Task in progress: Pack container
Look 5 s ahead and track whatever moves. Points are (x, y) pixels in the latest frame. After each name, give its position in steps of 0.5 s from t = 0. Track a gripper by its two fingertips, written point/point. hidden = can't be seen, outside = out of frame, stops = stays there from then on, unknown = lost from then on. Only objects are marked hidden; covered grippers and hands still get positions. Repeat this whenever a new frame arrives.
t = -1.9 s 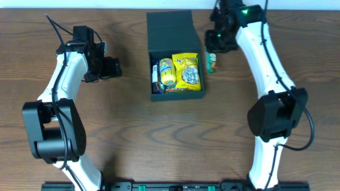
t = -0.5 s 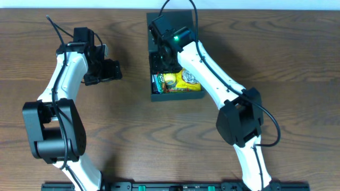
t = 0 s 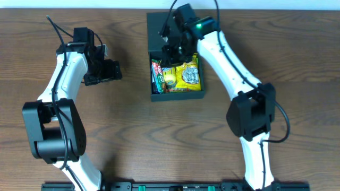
green and red candy bar: (158, 76) (158, 76) (158, 76) (157, 76) (157, 76) (159, 75) (159, 75) (158, 75) (158, 74) (156, 74) (151, 73)
left gripper: (121, 77)/(120, 70) (121, 77)/(120, 70) (121, 78)/(120, 71) (121, 78)/(120, 71) (121, 78)/(120, 71) (121, 78)/(120, 71) (123, 67)/(122, 61) (124, 55)/(124, 51) (128, 48)/(128, 45) (132, 50)/(131, 47) (131, 51)/(131, 48)
right gripper: (162, 66)/(164, 64) (158, 82)/(157, 80) (157, 81)/(155, 79) (155, 77)/(153, 75) (157, 68)/(156, 66) (155, 68)/(154, 66) (179, 59)/(178, 57) (203, 50)/(202, 48) (212, 60)/(212, 58) (203, 82)/(202, 80) (197, 79)/(196, 76)

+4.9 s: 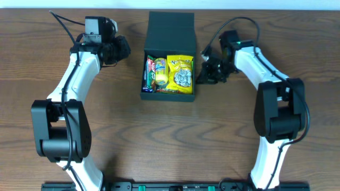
dark green box with hinged lid: (169, 57) (169, 57) (170, 56) (170, 53) (170, 51) (170, 58) (168, 75) stops
left gripper: (130, 51)/(129, 49) (135, 49)/(135, 47) (140, 45)/(139, 43) (142, 38)/(141, 35) (144, 31)/(144, 28) (147, 30)/(147, 27) (149, 38)/(148, 36) (140, 49)/(139, 47) (137, 61)/(137, 58) (138, 92)/(141, 84) (138, 124)/(145, 109)
right gripper: (197, 83)/(196, 81) (198, 67)/(197, 65) (198, 55)/(198, 52) (199, 48)/(199, 45) (199, 41)/(199, 38) (198, 40)/(198, 37) (202, 42)/(201, 40) (215, 49)/(214, 47) (218, 63)/(217, 60) (222, 101)/(216, 90) (225, 139)/(215, 120)

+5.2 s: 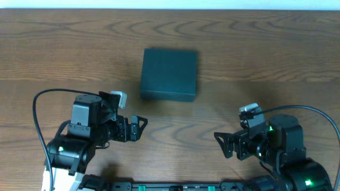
left gripper: (138, 138)/(147, 121) (134, 139)/(142, 120) (120, 145)/(120, 118) (120, 149)/(119, 122) stops
right gripper: (227, 157)/(215, 134) (227, 157)/(215, 134) (227, 157)/(215, 134) (227, 157)/(215, 134) (227, 157)/(215, 134) (227, 157)/(215, 134) (227, 155)/(216, 132) (226, 148)/(221, 123) (225, 151)/(221, 126) stops

